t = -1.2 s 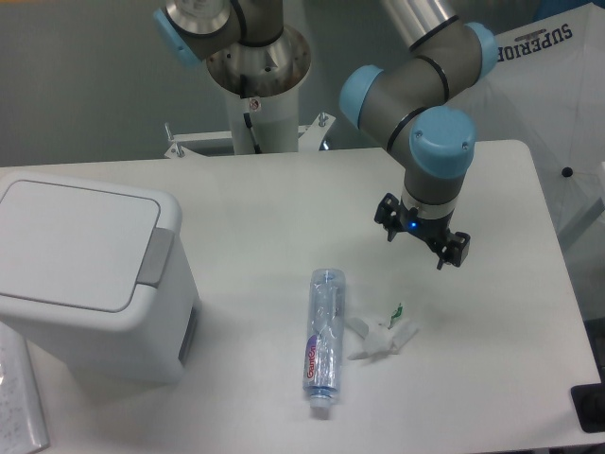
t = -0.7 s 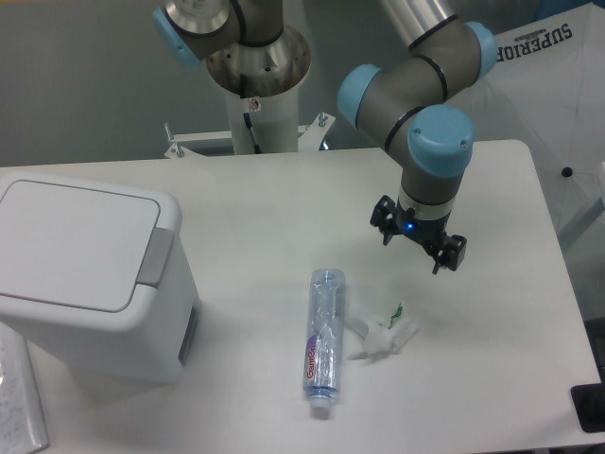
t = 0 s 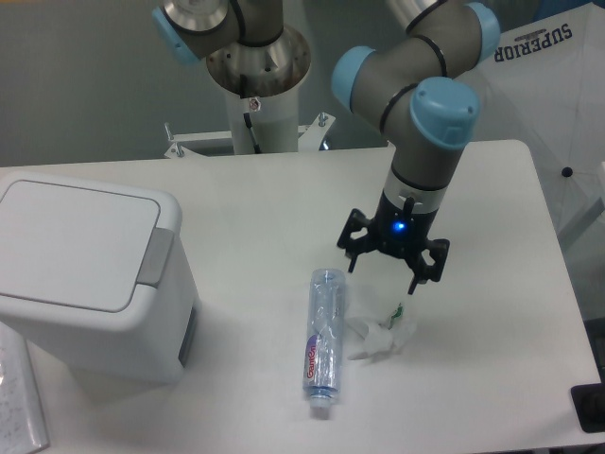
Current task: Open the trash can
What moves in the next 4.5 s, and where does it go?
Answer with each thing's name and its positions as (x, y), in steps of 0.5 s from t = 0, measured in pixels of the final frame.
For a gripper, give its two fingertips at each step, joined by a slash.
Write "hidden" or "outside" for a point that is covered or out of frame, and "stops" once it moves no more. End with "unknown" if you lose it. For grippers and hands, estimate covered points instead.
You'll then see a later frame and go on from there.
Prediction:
white trash can lid: (72, 244) (72, 244) (72, 244) (72, 244) (72, 244) (72, 244) (49, 229) (24, 213) (9, 203) (9, 203)
gripper: (409, 288)/(354, 268) (368, 325)/(304, 316) (273, 315)/(206, 292) (251, 296)/(184, 271) (221, 289)/(156, 262) (221, 291)/(157, 265) (222, 293)/(158, 267) (242, 292)/(175, 266) (338, 297)/(274, 277) (397, 311)/(344, 288)

